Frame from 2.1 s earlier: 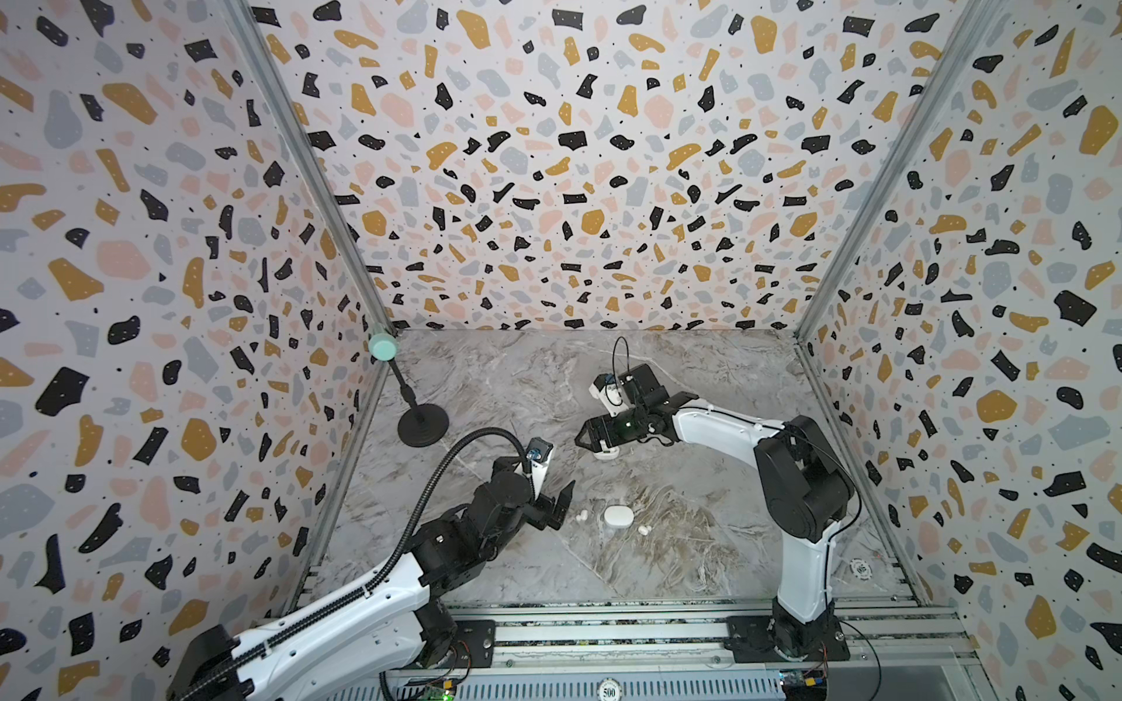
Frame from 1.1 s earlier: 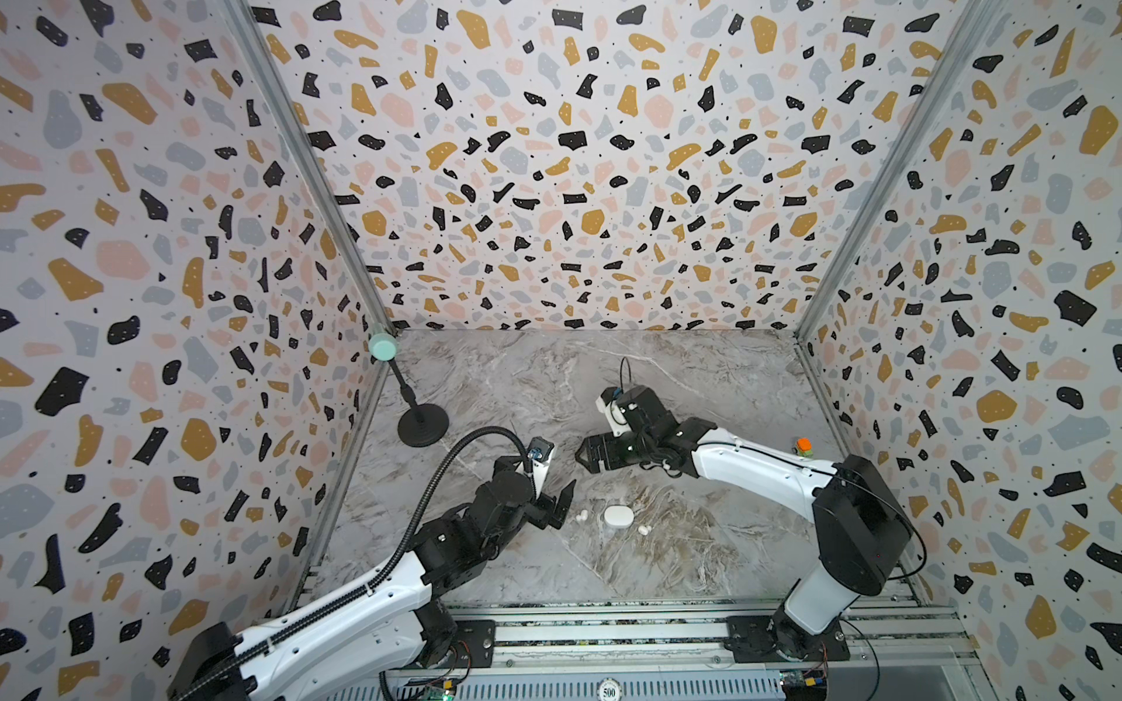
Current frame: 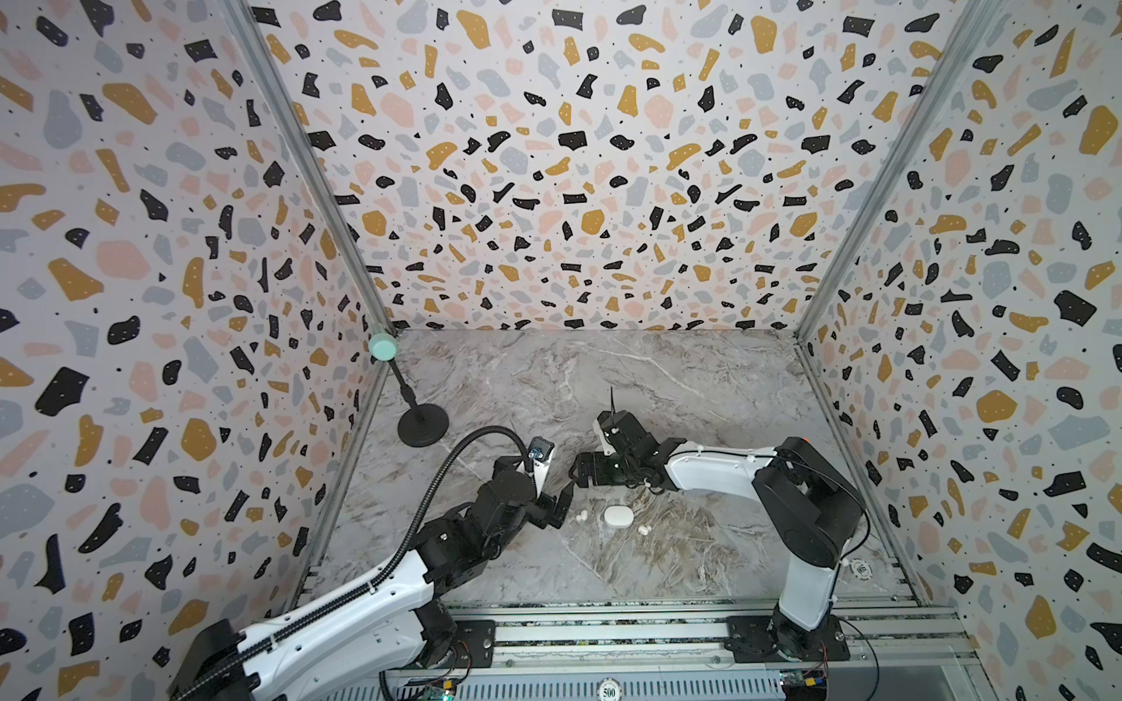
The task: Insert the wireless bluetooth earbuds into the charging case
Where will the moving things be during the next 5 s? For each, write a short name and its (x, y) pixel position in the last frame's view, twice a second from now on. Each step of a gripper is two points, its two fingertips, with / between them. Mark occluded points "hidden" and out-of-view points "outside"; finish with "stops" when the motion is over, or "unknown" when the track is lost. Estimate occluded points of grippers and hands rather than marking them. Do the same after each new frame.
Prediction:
robot's left gripper: (529, 457)/(573, 481) (529, 457)/(573, 481) (529, 457)/(572, 481) (528, 457)/(572, 480) (512, 451)/(560, 465) (490, 461)/(539, 464) stops
robot's right gripper: (569, 474)/(605, 472) (567, 468)/(602, 468) (565, 461)/(600, 463) (562, 464)/(599, 465) (595, 487)/(639, 494) (604, 518)/(645, 521) (601, 514)/(640, 519) stops

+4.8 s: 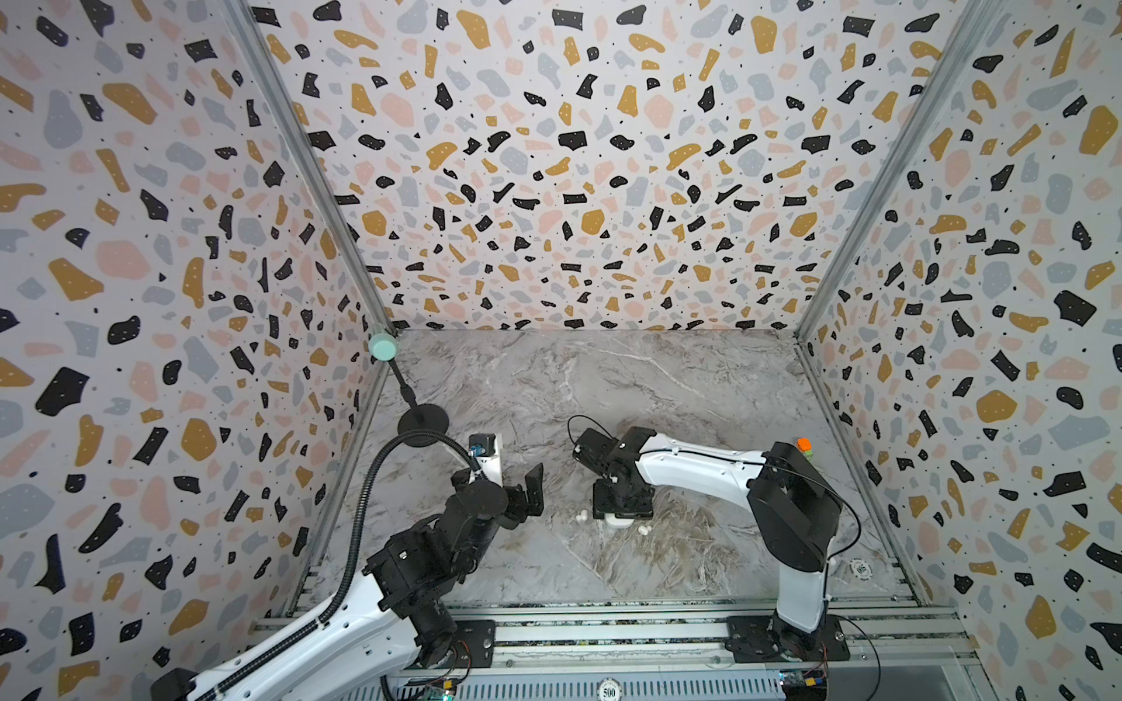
white earbud charging case: (619, 515) (619, 515) (619, 515) (619, 515) (619, 512) (622, 484) (617, 468) (606, 486) (597, 502) stops
robot's left gripper: (491, 464)/(540, 467) (491, 464)/(540, 467) (491, 464)/(541, 467) (492, 464)/(541, 467) (492, 464)/(541, 467) (521, 467)/(565, 488) (564, 472)/(593, 519) (576, 474)/(597, 525) (580, 476)/(597, 516) (584, 484)/(596, 514) (585, 485)/(595, 511)
robot's right gripper: (603, 516)/(635, 517) (603, 516)/(634, 517) (603, 517)/(634, 518) (604, 518)/(633, 519) (606, 516)/(635, 517) (609, 477)/(637, 479) (605, 470)/(629, 467) (586, 494)/(607, 485) (580, 502)/(600, 491) stops

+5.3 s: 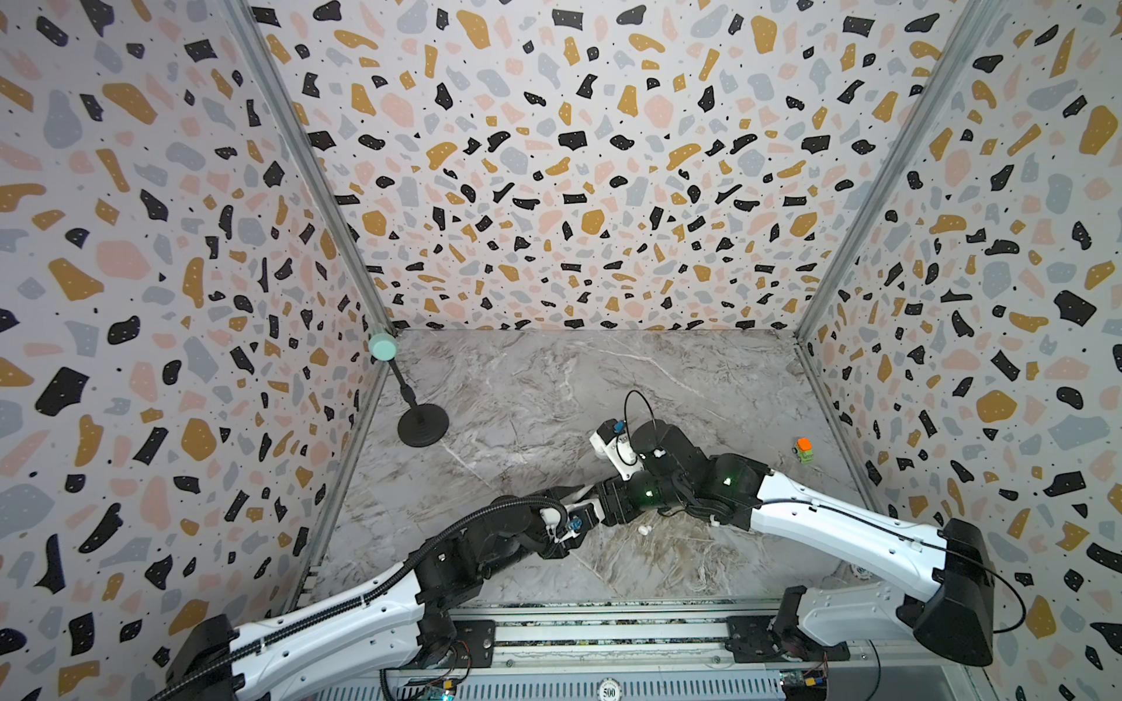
white earbud charging case: (594, 508) (594, 508) (594, 508) (594, 508) (594, 508) (593, 508) (594, 520) (599, 539) stops
robot's left gripper: (584, 487)/(595, 515) (584, 489)/(594, 514) (584, 490)/(592, 511) (582, 488)/(590, 509) (582, 487)/(590, 508) (584, 488)/(592, 509) (592, 508)/(600, 531) (602, 535)/(606, 560) stops
robot's right gripper: (577, 507)/(597, 496) (577, 508)/(598, 496) (576, 510)/(597, 498) (574, 509)/(594, 497) (571, 510)/(594, 497) (570, 512)/(602, 493) (615, 505)/(635, 471) (621, 552)/(629, 502) (619, 569)/(624, 516) (607, 574)/(616, 521) (606, 562)/(619, 511)

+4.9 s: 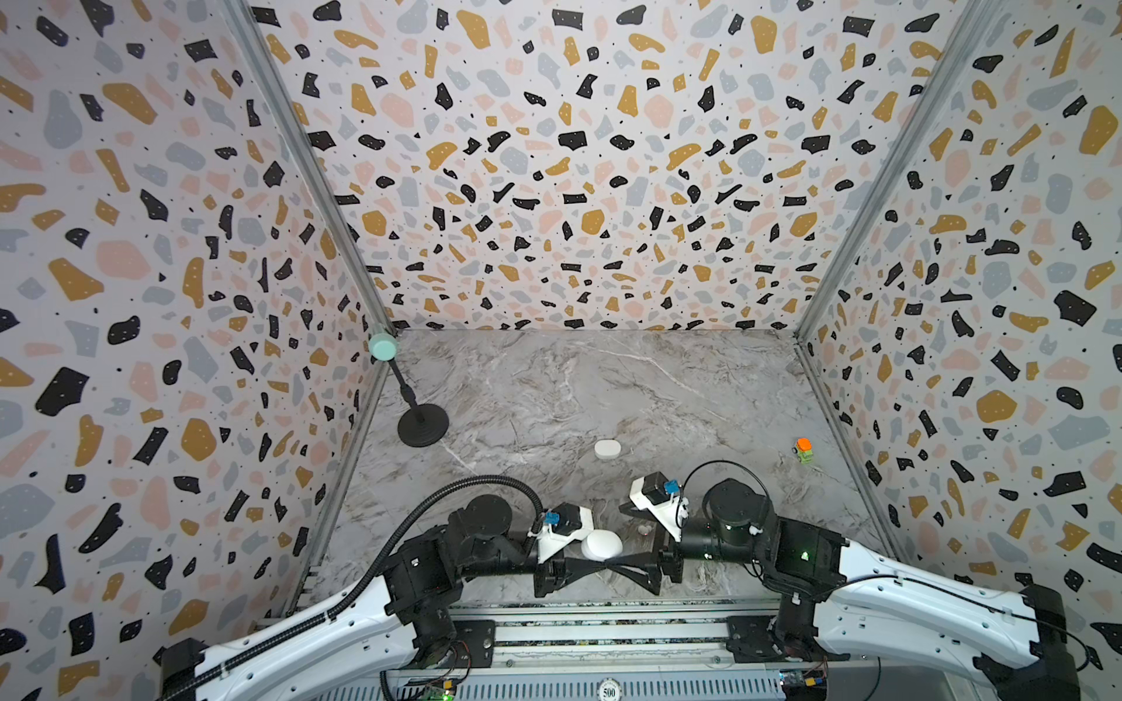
white earbud charging case: (601, 545) (600, 541) (600, 539) (601, 540) (601, 541) (601, 542) (601, 542) (601, 541) (602, 539) (605, 531) (617, 496)
robot's left gripper: (602, 539)/(606, 564) (602, 538)/(606, 562) (601, 534)/(606, 558) (603, 542)/(606, 566) (603, 543)/(607, 568) (603, 544)/(606, 568) (603, 543)/(607, 567) (604, 542)/(607, 566) (604, 542)/(608, 566) (604, 533)/(610, 571) (596, 514)/(610, 572)
robot's right gripper: (606, 564)/(619, 512) (606, 555)/(623, 505) (608, 546)/(628, 497) (613, 524)/(636, 481) (608, 527)/(623, 491) (605, 526)/(614, 502) (605, 525)/(610, 511) (606, 524)/(609, 514) (606, 522)/(608, 516) (609, 520)/(610, 514) (622, 488)/(625, 483)

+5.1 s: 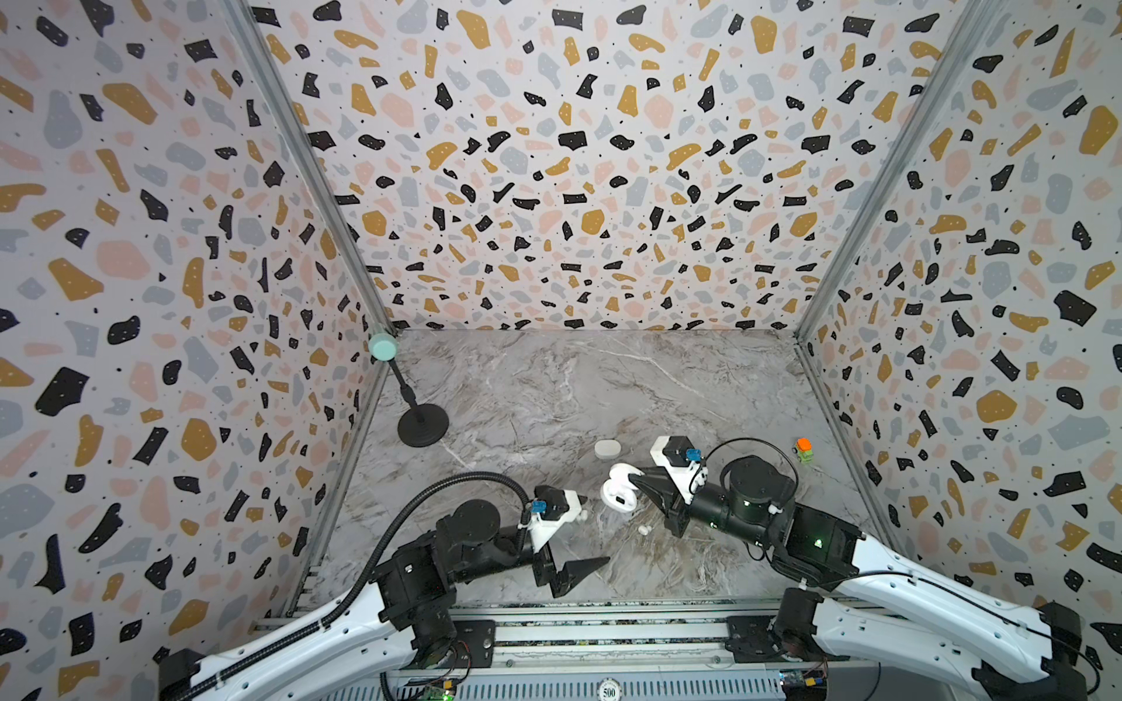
white earbud charging case: (619, 489) (630, 459) (622, 459) (614, 468) (610, 474) stops
robot's left gripper: (587, 501)/(607, 557) (467, 444)/(522, 449) (447, 452)/(503, 450) stops
robot's right gripper: (629, 476)/(632, 471) (649, 438)/(653, 434) (626, 450)/(628, 446) (617, 460)/(618, 455) (612, 467)/(613, 462) stops

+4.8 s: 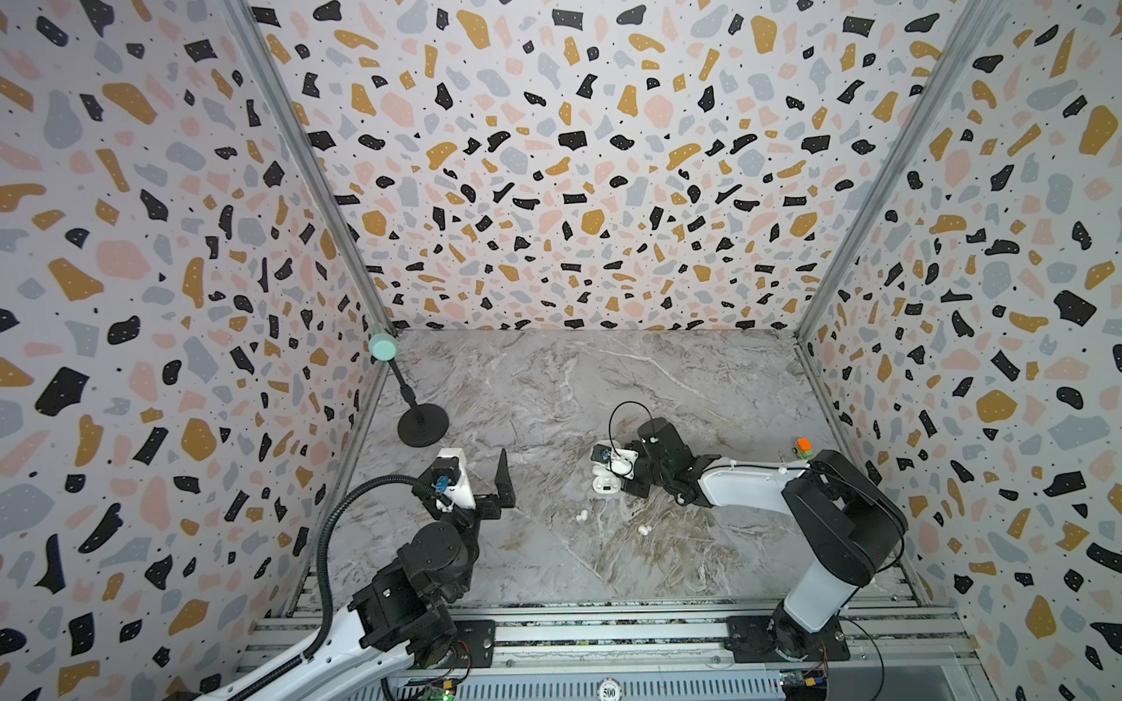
robot's left gripper: (448, 452)/(503, 452) (448, 452)/(503, 452) (448, 452)/(503, 452) (448, 452)/(503, 452) (449, 453)/(504, 453) (449, 453)/(504, 453) (449, 453)/(504, 453) (449, 453)/(504, 453) (463, 439)/(518, 442) (500, 448)/(549, 454) (528, 469)/(573, 476)
robot's right gripper: (608, 470)/(609, 466) (607, 471)/(608, 466) (607, 471)/(608, 466) (607, 472)/(608, 466) (607, 472)/(609, 465) (608, 471)/(610, 463) (601, 465)/(604, 456) (585, 442)/(595, 419) (609, 442)/(648, 408) (661, 425)/(698, 410) (671, 439)/(704, 429)

